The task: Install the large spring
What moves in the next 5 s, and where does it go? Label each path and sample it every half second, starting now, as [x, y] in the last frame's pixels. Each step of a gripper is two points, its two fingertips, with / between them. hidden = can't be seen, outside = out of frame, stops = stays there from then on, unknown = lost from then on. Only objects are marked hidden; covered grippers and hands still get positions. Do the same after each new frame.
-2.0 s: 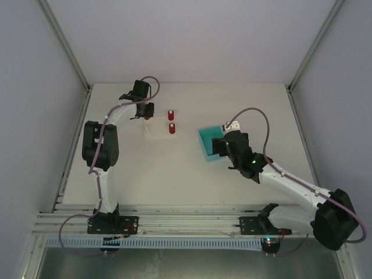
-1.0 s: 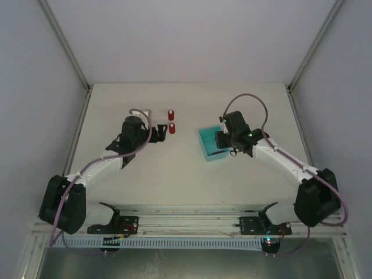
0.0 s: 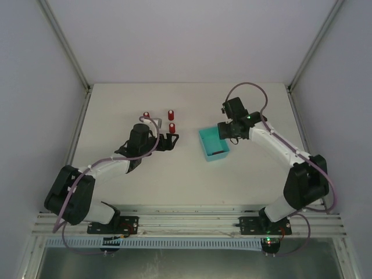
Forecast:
large red spring: [218, 153] [218, 153] [218, 153] [218, 153] [215, 147] [210, 139] [205, 133] stops
teal plastic bin: [213, 143] [213, 143] [213, 143] [213, 143] [210, 140] [210, 138] stops
robot's left gripper: [163, 135]/[178, 136] [159, 139]/[176, 139] [162, 135]/[181, 137] [162, 125]/[181, 129] [164, 123]/[183, 126] [165, 120]/[184, 123] [166, 119]/[185, 122] [163, 118]/[182, 120] [160, 119]/[180, 120] stops
robot's right gripper: [221, 132]/[233, 131] [226, 136]/[238, 138] [231, 153]/[243, 159] [225, 146]/[233, 155] [223, 142]/[227, 147] [225, 141]/[228, 143] [223, 132]/[231, 136] [208, 120]/[214, 126] [202, 127]/[207, 133] [202, 131]/[208, 137] [202, 134]/[209, 138]

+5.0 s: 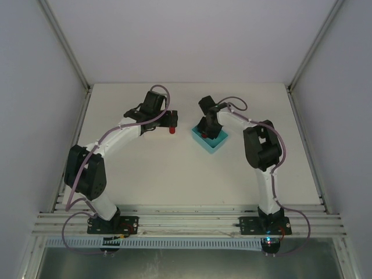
large red spring: [205, 134] [205, 134] hidden [196, 121] [194, 119] [191, 118] [188, 117] hidden hidden hidden hidden
robot's left gripper: [158, 117]/[178, 118] [157, 117]/[177, 117] [162, 110]/[177, 107] [186, 104]/[195, 102] [191, 114]/[198, 111] [197, 118]/[201, 116] [193, 116]/[197, 115] [157, 108]/[163, 107] [144, 122]/[150, 121] stops
robot's right gripper: [202, 134]/[209, 138] [203, 135]/[208, 136] [204, 124]/[210, 124] [195, 127]/[200, 124] [194, 123]/[199, 120] [192, 123]/[198, 120] [191, 127]/[203, 120] [198, 130]/[217, 124] [202, 128]/[222, 122] stops

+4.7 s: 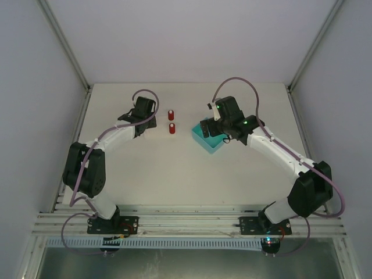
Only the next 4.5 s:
robot's left gripper: [144, 120]/[150, 119] [144, 120]/[150, 119] [144, 124]/[150, 123] [141, 121]/[151, 120] [133, 110]/[153, 108] [115, 116]/[136, 117] [114, 115]/[134, 117] [113, 132]/[133, 132] [115, 125]/[134, 126] [114, 133]/[134, 133]
robot's right gripper: [202, 126]/[221, 120] [202, 127]/[222, 121] [204, 127]/[224, 120] [211, 121]/[232, 116] [228, 114]/[249, 112] [246, 120]/[266, 123] [241, 119]/[260, 120] [250, 134]/[270, 135] [247, 131]/[267, 132] [248, 132]/[268, 134]

